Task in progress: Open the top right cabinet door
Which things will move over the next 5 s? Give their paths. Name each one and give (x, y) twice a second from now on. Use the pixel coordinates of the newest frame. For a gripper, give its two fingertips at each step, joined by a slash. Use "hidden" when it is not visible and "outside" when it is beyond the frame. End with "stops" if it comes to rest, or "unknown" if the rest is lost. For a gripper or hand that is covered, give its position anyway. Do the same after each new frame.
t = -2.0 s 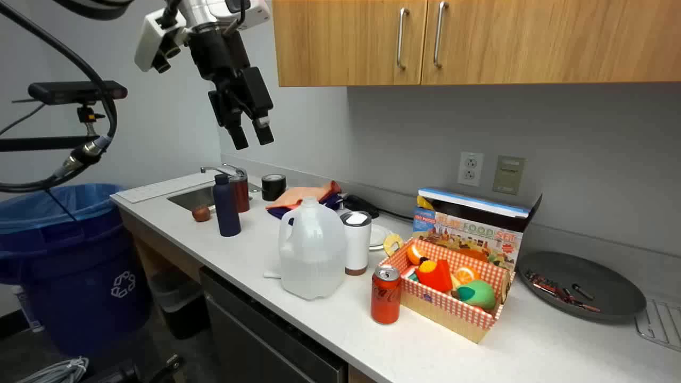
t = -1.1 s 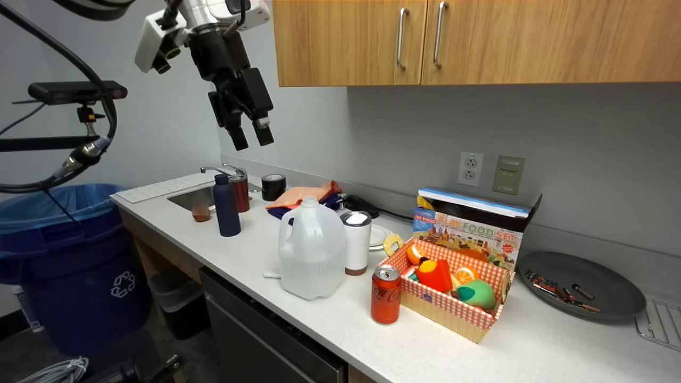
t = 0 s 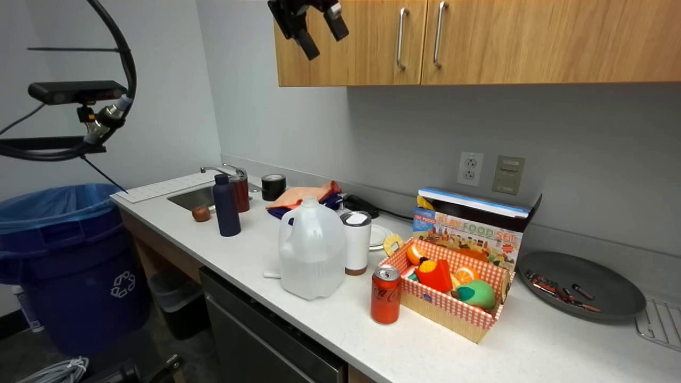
black robot gripper: (314, 57)/(343, 37) (321, 56)/(350, 36) (369, 29)/(399, 6) (400, 26)/(430, 9) (428, 26)/(459, 9) (446, 23)/(476, 7) (445, 20)/(475, 1) (442, 17)/(471, 0) (436, 12)/(466, 0) (428, 7)/(460, 0) outside

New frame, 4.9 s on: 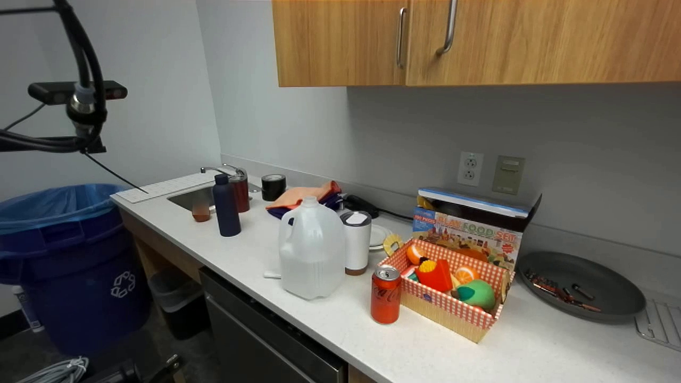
wooden cabinet door: (544, 41) (544, 41) (544, 41) (544, 41) (553, 41) (560, 41) hidden hidden hidden hidden hidden

